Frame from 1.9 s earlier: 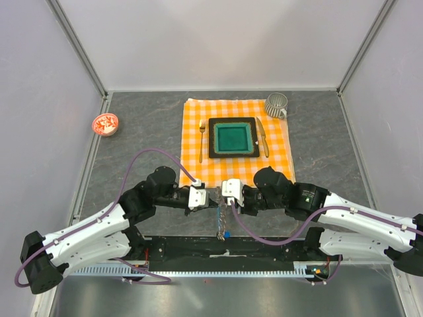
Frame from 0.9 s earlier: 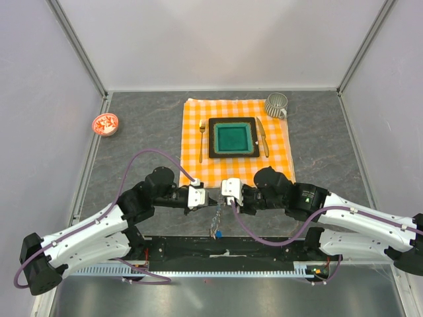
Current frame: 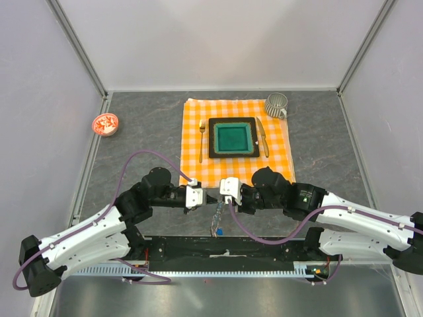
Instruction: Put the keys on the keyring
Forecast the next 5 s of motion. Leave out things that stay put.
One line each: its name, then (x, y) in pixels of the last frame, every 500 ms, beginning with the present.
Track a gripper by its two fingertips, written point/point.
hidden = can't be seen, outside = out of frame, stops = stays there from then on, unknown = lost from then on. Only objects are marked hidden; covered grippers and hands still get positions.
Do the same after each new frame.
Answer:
robot's left gripper: (217, 201)/(217, 201) (218, 202)/(218, 202) (218, 202)/(218, 202) (218, 203)/(218, 203) (219, 203)/(219, 203) (219, 203)/(219, 203) (219, 204)/(219, 204) (218, 200)/(218, 200) (217, 198)/(217, 198) (220, 194)/(220, 194) (221, 190)/(221, 190)
robot's right gripper: (227, 203)/(227, 203) (227, 203)/(227, 203) (228, 203)/(228, 203) (227, 204)/(227, 204) (227, 204)/(227, 204) (227, 204)/(227, 204) (226, 204)/(226, 204) (224, 203)/(224, 203) (224, 200)/(224, 200) (224, 198)/(224, 198) (226, 193)/(228, 188)

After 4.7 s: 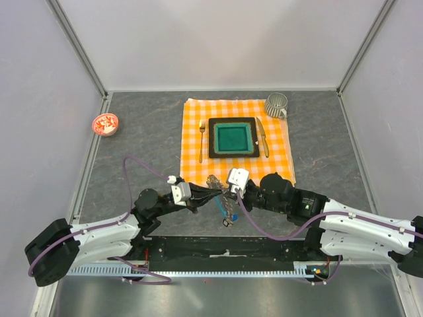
robot's left gripper: (222, 191)/(222, 191) (219, 191)/(219, 191) (216, 190)/(216, 190) (218, 190)/(218, 190) (220, 192)/(220, 192) (217, 189)/(218, 190) (224, 176)/(227, 186) (225, 188)/(227, 196) (229, 191)/(229, 196) (229, 192)/(229, 192) (222, 195)/(222, 195)
robot's right gripper: (226, 193)/(226, 193) (233, 184)/(237, 177) (228, 186)/(230, 179) (224, 191)/(224, 185) (222, 191)/(222, 187) (226, 191)/(226, 191) (228, 188)/(228, 188) (231, 191)/(231, 191) (230, 192)/(230, 192) (232, 192)/(232, 188) (237, 190)/(239, 184)

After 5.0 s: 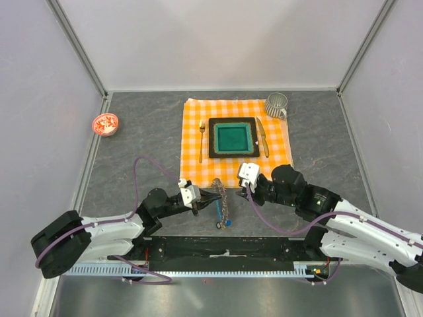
robot's right gripper: (236, 192)/(239, 185) (231, 196)/(233, 189) (227, 200)/(229, 193) (226, 198)/(226, 198) (223, 201)/(223, 201) (218, 204)/(218, 204) (225, 200)/(227, 194) (228, 196)/(230, 191) (223, 198)/(225, 192) (222, 198)/(223, 194) (223, 198)/(223, 198)

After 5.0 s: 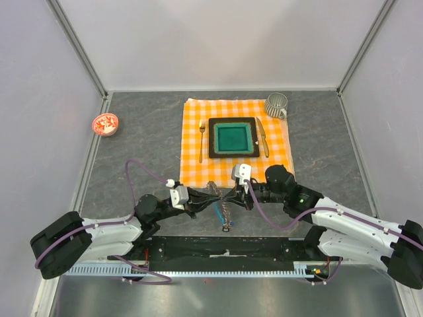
large metal keyring with blue handle and keys: (220, 205) (226, 202) (226, 203) (228, 203) (230, 204) (228, 204) (227, 205) (226, 208) stops
robot's left gripper: (220, 197)/(220, 197) (217, 178)/(220, 188) (227, 189)/(228, 198) (230, 195)/(230, 199) (232, 197)/(232, 197) (227, 198)/(227, 198) (227, 198)/(227, 198) (227, 201)/(227, 201) stops
robot's right gripper: (223, 198)/(223, 198) (229, 192)/(229, 192) (232, 196)/(232, 196) (232, 197)/(232, 197) (233, 197)/(233, 197) (238, 196)/(240, 191) (234, 200)/(237, 193) (231, 205)/(233, 197) (230, 204)/(231, 197) (231, 202)/(231, 202) (228, 201)/(228, 201)

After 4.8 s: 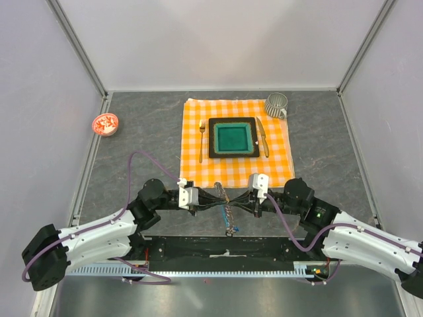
large metal keyring with blue handle and keys: (225, 208) (220, 210) (217, 208) (217, 207) (220, 209) (222, 209) (223, 209) (226, 208) (228, 206) (230, 211) (230, 211)
robot's left gripper: (227, 201)/(227, 201) (229, 201)/(229, 201) (227, 199)/(227, 199) (225, 198)/(225, 198) (226, 201)/(226, 201) (227, 201)/(227, 201) (228, 201)/(228, 201) (219, 186)/(221, 200) (223, 193)/(225, 206) (228, 196)/(229, 205) (231, 202)/(231, 204)
robot's right gripper: (229, 201)/(229, 201) (225, 202)/(225, 202) (224, 199)/(224, 199) (234, 199)/(236, 192) (227, 205)/(229, 196) (225, 204)/(225, 199) (224, 202)/(224, 202) (229, 199)/(229, 199) (232, 200)/(232, 200) (233, 204)/(233, 204) (233, 205)/(233, 205)

